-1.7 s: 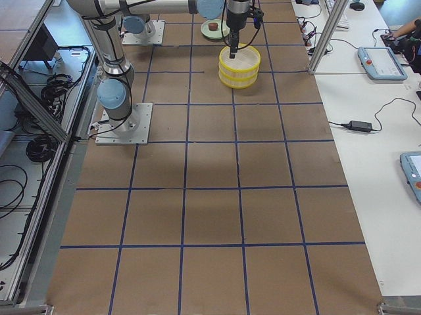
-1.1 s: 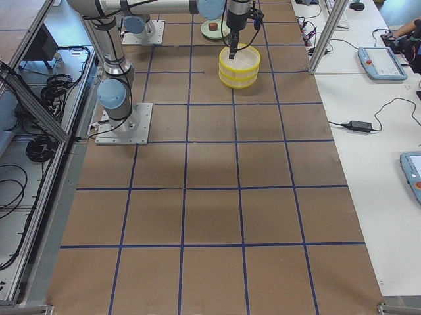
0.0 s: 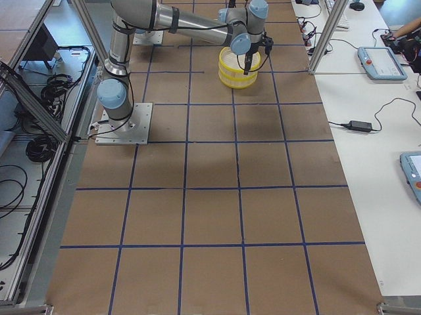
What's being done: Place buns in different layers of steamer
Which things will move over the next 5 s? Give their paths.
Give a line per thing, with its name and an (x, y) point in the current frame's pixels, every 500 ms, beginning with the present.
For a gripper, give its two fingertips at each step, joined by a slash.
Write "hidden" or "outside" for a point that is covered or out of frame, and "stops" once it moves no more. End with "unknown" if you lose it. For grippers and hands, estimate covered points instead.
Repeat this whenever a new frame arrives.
yellow steamer layer with white liner: (239, 61) (239, 61) (239, 61) (240, 60) (241, 57) (243, 65) (245, 73) (247, 79) (247, 79) (249, 77) (253, 72)
robot's left gripper: (230, 11)/(228, 19) (226, 20)/(224, 27) (226, 24)/(224, 31) (227, 26)/(226, 33) (228, 27)/(227, 29) (233, 20)/(233, 21) (239, 29)/(240, 30) (246, 44)/(247, 45) (244, 46)/(248, 48) (243, 44)/(249, 46) (243, 33)/(245, 39)
robot's right gripper: (247, 61)/(246, 73) (244, 65)/(243, 77) (243, 68)/(241, 77) (241, 72)/(241, 73) (240, 67)/(240, 68) (249, 69)/(249, 70) (253, 85)/(254, 86) (253, 90)/(254, 91) (253, 90)/(253, 91) (253, 89)/(254, 90) (255, 84)/(255, 86)

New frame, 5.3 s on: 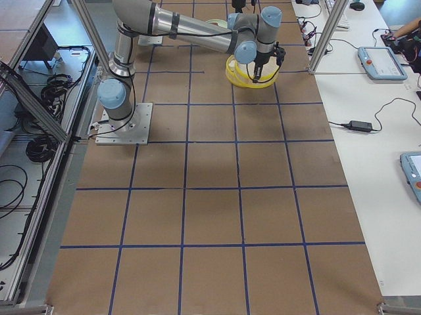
yellow steamer layer with white liner: (256, 70) (255, 64) (253, 62) (249, 62) (246, 62) (244, 61) (241, 58) stops
robot's left gripper: (238, 22)/(238, 30) (222, 12)/(221, 19) (216, 14)/(214, 22) (215, 19)/(213, 26) (213, 23)/(212, 26) (220, 19)/(220, 19) (233, 15)/(233, 16) (238, 24)/(238, 24) (243, 40)/(243, 41) (246, 37)/(250, 40) (246, 31)/(249, 36)
robot's right gripper: (255, 81)/(255, 82) (251, 73)/(251, 74) (247, 70)/(247, 71) (245, 70)/(244, 71) (241, 72)/(241, 73) (239, 71)/(238, 72) (236, 69)/(236, 70) (243, 60)/(240, 69) (244, 49)/(242, 62) (238, 42)/(237, 55) (236, 42)/(236, 55)

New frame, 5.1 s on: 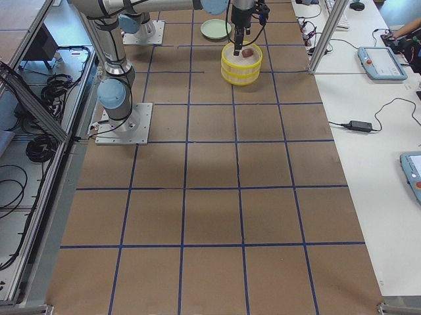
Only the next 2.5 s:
robot's left gripper: (247, 27)/(248, 34) (237, 4)/(237, 11) outside stops

